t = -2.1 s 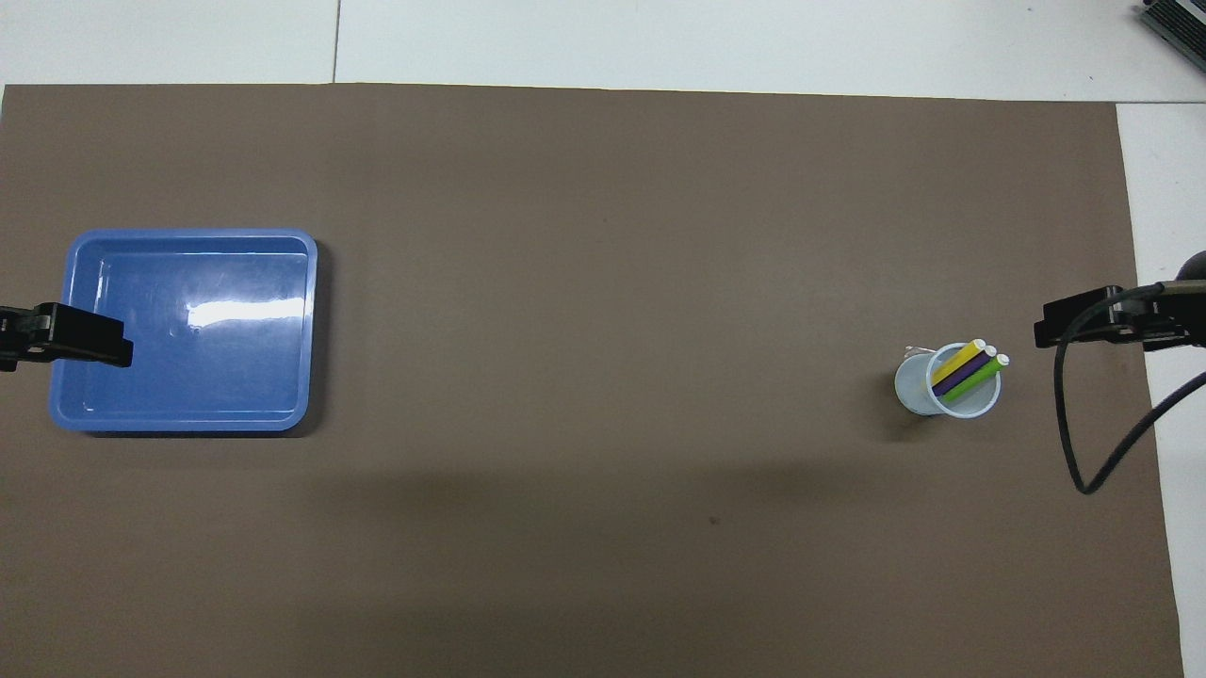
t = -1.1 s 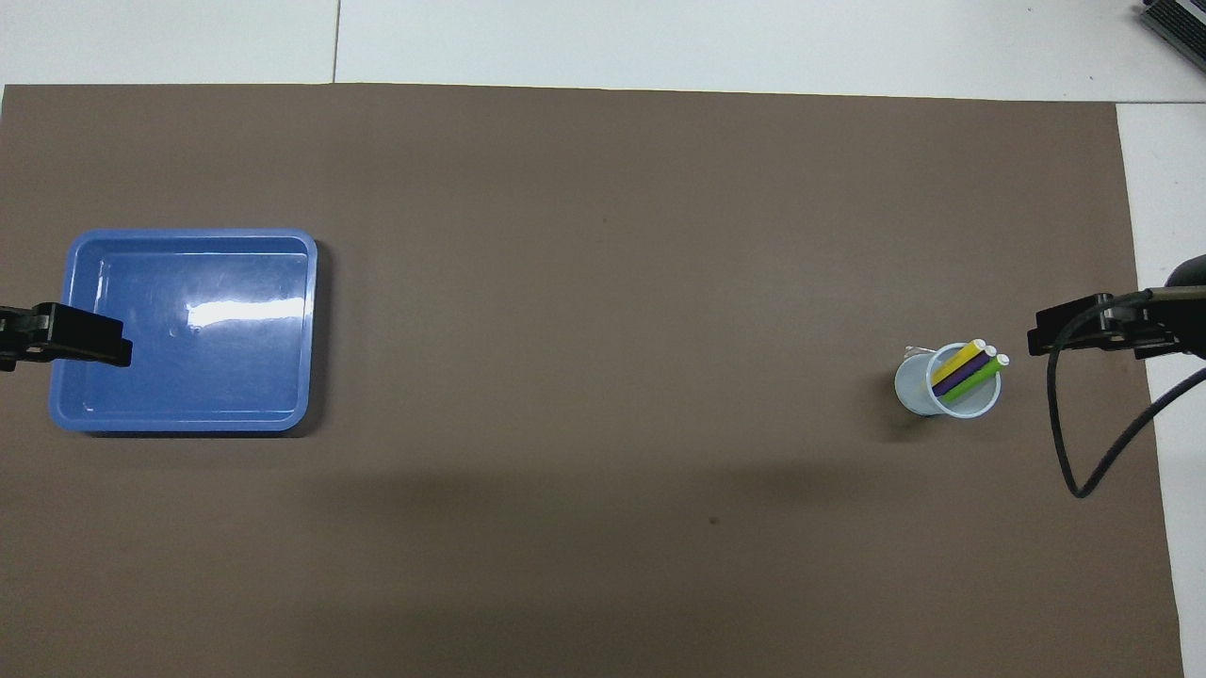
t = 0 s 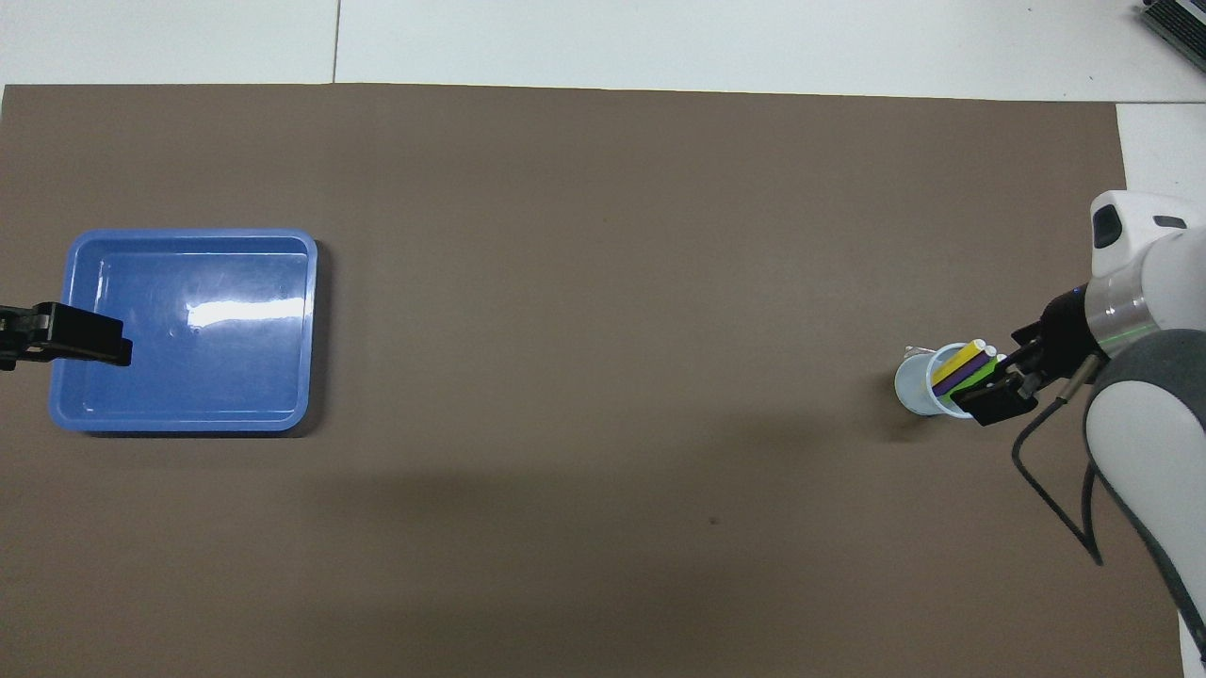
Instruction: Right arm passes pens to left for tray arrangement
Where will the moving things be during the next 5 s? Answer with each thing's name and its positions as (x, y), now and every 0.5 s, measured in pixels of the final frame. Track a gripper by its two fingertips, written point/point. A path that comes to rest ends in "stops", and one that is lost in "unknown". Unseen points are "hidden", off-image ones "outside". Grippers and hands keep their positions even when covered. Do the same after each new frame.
yellow pen: (953, 365) (953, 365) (953, 365) (953, 365) (953, 365) (953, 365) (954, 365) (956, 366) (963, 375) (966, 400) (772, 435)
robot's left gripper: (116, 352)/(6, 357) (115, 350)/(6, 356) (138, 339)/(33, 353) (244, 307)/(169, 360) (339, 296)/(294, 379) (407, 315)/(386, 407) (422, 319)/(405, 414) (428, 331)/(417, 422) (428, 315)/(427, 410) (482, 313)/(491, 400) (498, 324)/(519, 412)
robot's right gripper: (1018, 341)/(962, 398) (968, 297)/(952, 372) (957, 298)/(955, 370) (972, 316)/(968, 374) (966, 328)/(963, 373) (976, 330)/(972, 374) (973, 340)/(971, 370) (977, 353)/(975, 367) (1000, 359)/(998, 375) (1003, 382)/(1000, 400) (799, 426)/(787, 439)

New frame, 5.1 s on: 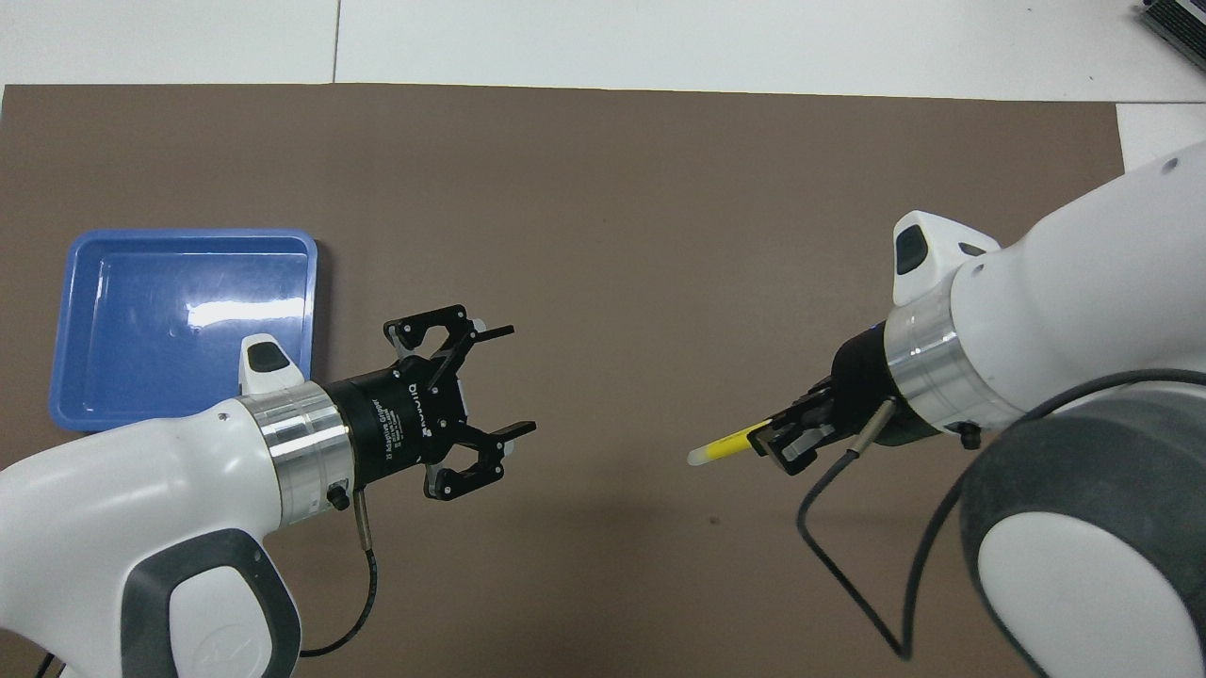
yellow pen: (737, 441) (632, 470) (600, 505) (601, 520) (599, 510) stops
robot's left gripper: (504, 328)/(526, 416) (535, 350)/(559, 438) (579, 399)/(595, 489) (563, 419)/(569, 513) (586, 455)/(588, 548) (598, 478)/(601, 563) (605, 467)/(613, 550) (607, 479)/(613, 524) (600, 479)/(604, 505) stops
robot's right gripper: (771, 430)/(758, 442) (657, 468)/(641, 475) (629, 482)/(612, 488) (630, 481)/(613, 487) (627, 466)/(610, 472) (627, 462)/(610, 467) (628, 460)/(611, 466) (627, 459)/(610, 465) (628, 476)/(611, 482) stops

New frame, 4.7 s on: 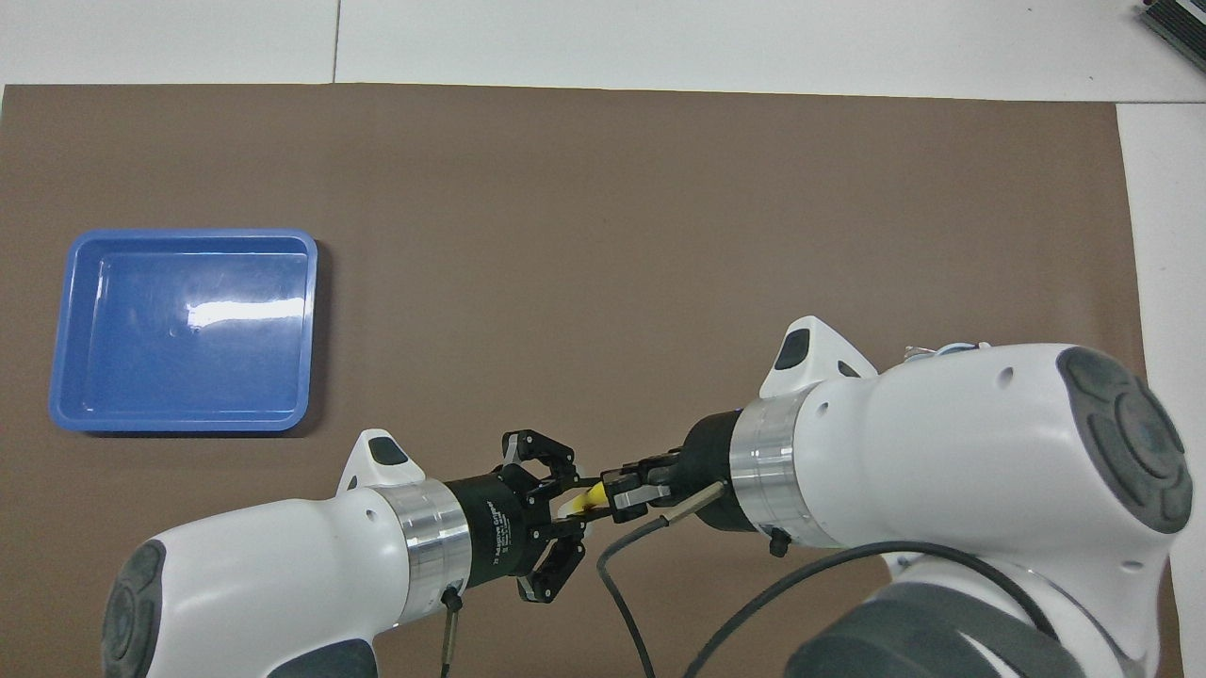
yellow pen: (594, 497) (599, 510) (612, 530) (581, 534) (483, 527) (336, 491) (195, 457) (201, 411) (222, 383) (234, 361) (250, 353)
robot's left gripper: (600, 480)/(603, 505) (605, 496)/(608, 519) (614, 512)/(616, 532) (580, 516)/(579, 535) (486, 506)/(477, 522) (340, 469)/(326, 479) (202, 446)/(185, 450) (209, 403)/(193, 405) (231, 373)/(217, 375) (244, 354)/(231, 355) (259, 347)/(246, 348)
robot's right gripper: (627, 476)/(610, 483) (632, 464)/(605, 474) (675, 444)/(592, 470) (807, 388)/(724, 418) (972, 345)/(917, 405) (962, 315)/(942, 386) (980, 293)/(968, 356) (978, 311)/(969, 359) (979, 330)/(972, 375) (975, 342)/(971, 362) (980, 345)/(978, 359)

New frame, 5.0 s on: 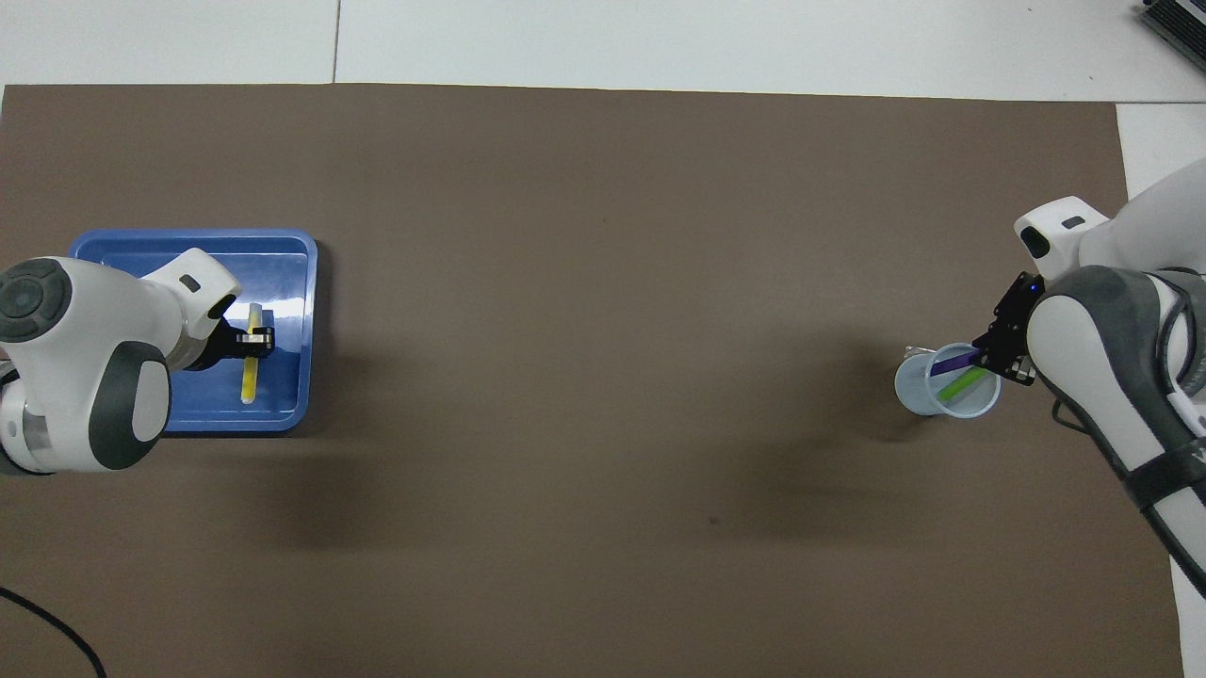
purple pen: (957, 363) (977, 348) (862, 348) (748, 341) (645, 345) (577, 413) (565, 409) (522, 416) stops
robot's left gripper: (260, 346)/(247, 347) (262, 338)/(248, 339) (276, 336)/(235, 337) (269, 324)/(202, 333) (257, 303)/(184, 337) (255, 296)/(197, 373) (321, 301)/(292, 399) (430, 325)/(414, 425) (486, 346)/(474, 441) (515, 364)/(509, 459) (530, 377)/(528, 457)
robot's right gripper: (981, 345)/(978, 358) (1021, 327)/(1017, 342) (947, 318)/(938, 329) (817, 327)/(805, 334) (671, 350)/(656, 352) (618, 419)/(601, 422) (604, 410)/(588, 413) (562, 424)/(546, 427) stops

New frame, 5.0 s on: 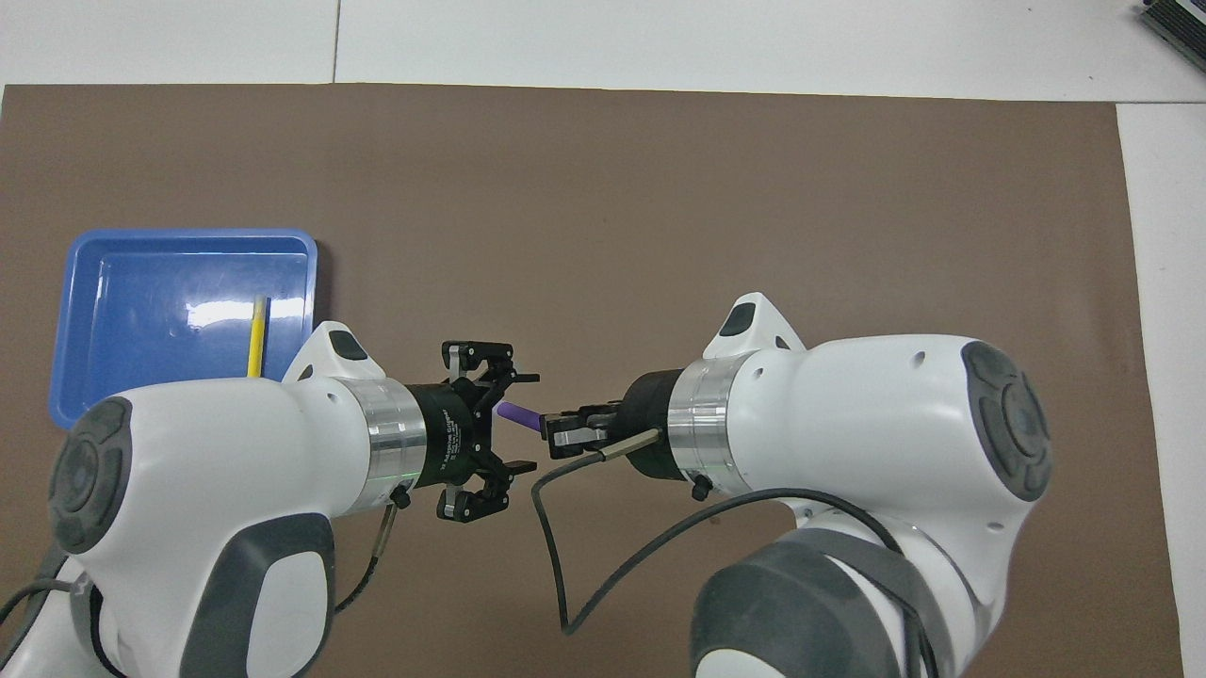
purple pen: (522, 416) (524, 425) (522, 427) (529, 440) (420, 444) (284, 434) (140, 419) (138, 382) (147, 350) (168, 334) (183, 332)
robot's left gripper: (529, 375)/(527, 460) (534, 407)/(534, 428) (534, 412)/(534, 429) (535, 422)/(534, 440) (445, 435)/(436, 450) (296, 428)/(282, 437) (155, 418)/(139, 422) (140, 379)/(125, 380) (155, 348)/(140, 348) (180, 332)/(167, 332) (189, 329)/(176, 329)
robot's right gripper: (563, 424)/(547, 427) (563, 422)/(547, 426) (563, 423)/(547, 427) (613, 405)/(546, 415) (787, 385)/(708, 397) (976, 364)/(904, 393) (1037, 356)/(961, 369) (1019, 350)/(948, 364) (1010, 342)/(956, 352) (997, 344)/(955, 352) (983, 347)/(966, 350)

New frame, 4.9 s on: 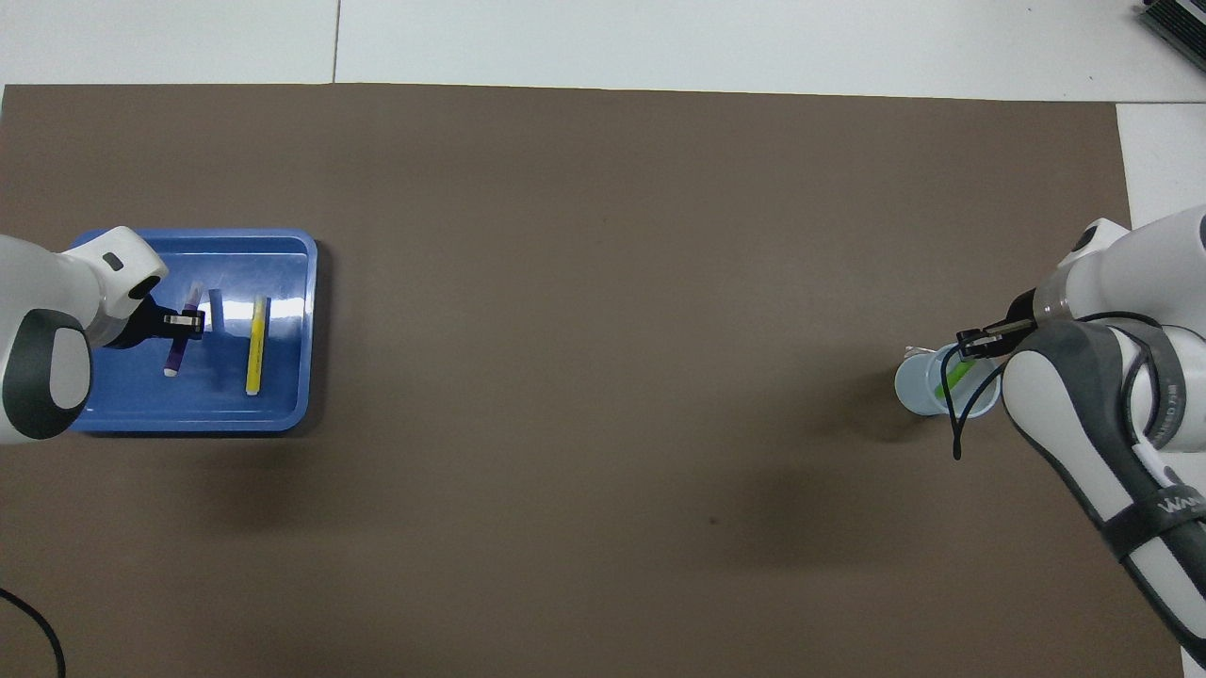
green pen: (953, 375) (992, 378) (1014, 384) (923, 413) (781, 385) (654, 360) (604, 355) (595, 364) (565, 374) (571, 382) (573, 384)
robot's left gripper: (191, 329)/(178, 329) (186, 331)/(171, 329) (200, 332)/(156, 327) (198, 323)/(132, 323) (198, 307)/(119, 316) (264, 301)/(187, 348) (306, 285)/(257, 372) (422, 264)/(403, 362) (510, 277)/(504, 375) (565, 341)/(562, 435) (566, 346)/(567, 431)
robot's right gripper: (985, 347)/(963, 351) (992, 352)/(977, 355) (1058, 351)/(1042, 355) (969, 382)/(953, 383) (825, 369)/(812, 362) (697, 358)/(686, 345) (650, 364)/(643, 349) (648, 378)/(643, 364) (618, 393)/(613, 380) stops

